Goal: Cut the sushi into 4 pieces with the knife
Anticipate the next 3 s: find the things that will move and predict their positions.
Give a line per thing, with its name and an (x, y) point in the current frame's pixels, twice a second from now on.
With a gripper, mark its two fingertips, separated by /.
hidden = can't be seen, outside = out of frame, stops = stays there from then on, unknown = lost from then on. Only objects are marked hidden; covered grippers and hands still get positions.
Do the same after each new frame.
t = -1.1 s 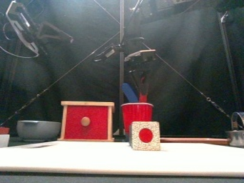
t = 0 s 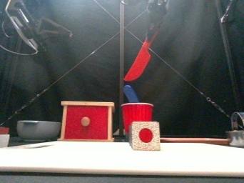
red plastic knife: (141, 60) (139, 53) (138, 46) (136, 43) (134, 51) (134, 57) (135, 60)
left gripper: (71, 34)/(71, 36) (74, 27)/(75, 35) (77, 21)/(80, 34) (82, 19)/(86, 37) (98, 36)/(96, 53) (109, 50)/(106, 66) (114, 61)/(112, 74)
right gripper: (147, 40)/(150, 42) (152, 38)/(155, 39) (158, 35)/(159, 37) (162, 34)/(163, 37) (160, 40)/(161, 43) (160, 45)/(161, 48) (161, 48)/(162, 51)

